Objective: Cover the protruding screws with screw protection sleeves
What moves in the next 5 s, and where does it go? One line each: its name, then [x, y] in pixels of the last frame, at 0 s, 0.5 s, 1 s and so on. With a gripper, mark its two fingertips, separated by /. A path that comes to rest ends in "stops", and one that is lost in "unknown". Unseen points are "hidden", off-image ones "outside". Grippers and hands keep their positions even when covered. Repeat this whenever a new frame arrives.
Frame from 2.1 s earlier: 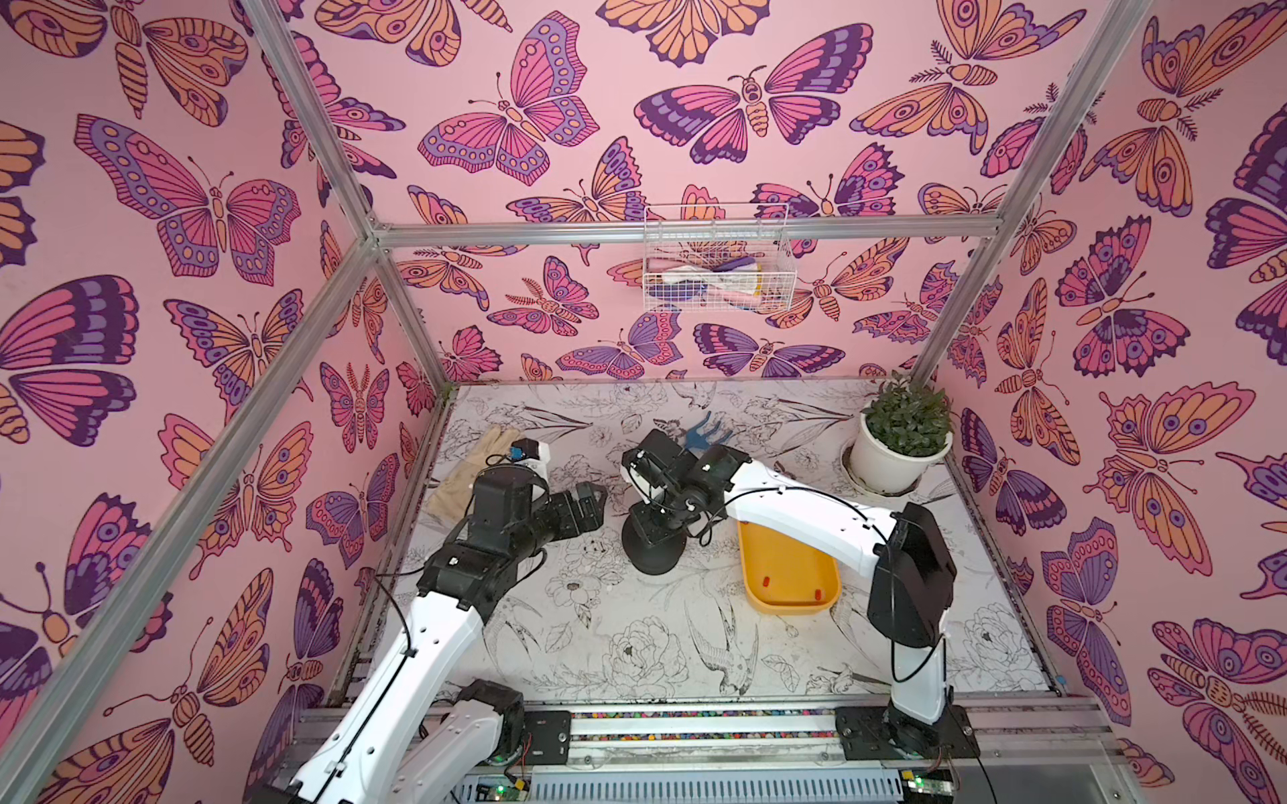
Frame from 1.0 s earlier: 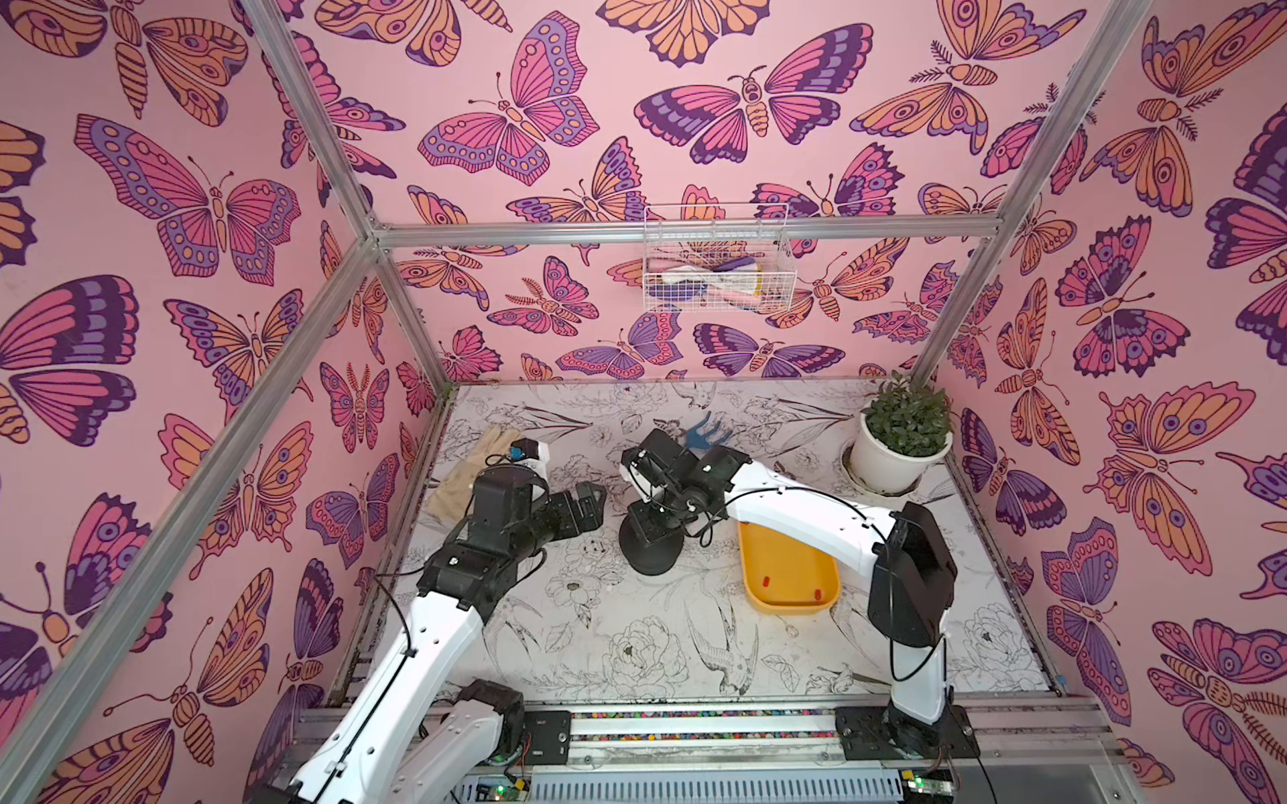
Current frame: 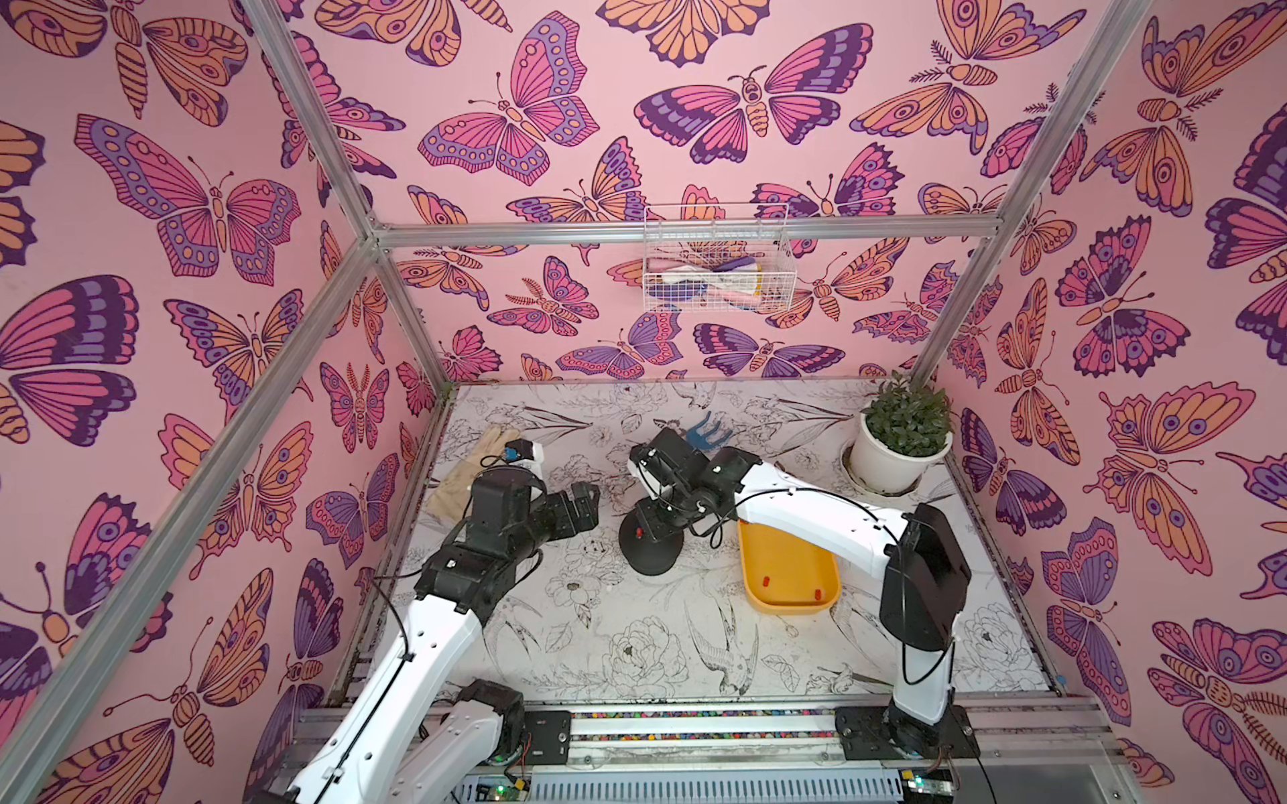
robot's left gripper: [547, 501]/[596, 490] [542, 502]/[593, 490] [543, 504]/[594, 492] [534, 501]/[586, 488] [515, 489]/[570, 480] [490, 497]/[544, 489] [483, 498]/[535, 489] [485, 498]/[536, 489] [492, 495]/[542, 490] stops
robot's right gripper: [642, 527]/[649, 524] [664, 508]/[672, 505] [699, 501]/[709, 498] [730, 498]/[763, 493] [766, 494]/[812, 494] [790, 496]/[839, 494] [805, 496]/[858, 495] [829, 494]/[884, 500] [848, 485]/[904, 496] [863, 486]/[918, 499] [863, 486]/[915, 500]

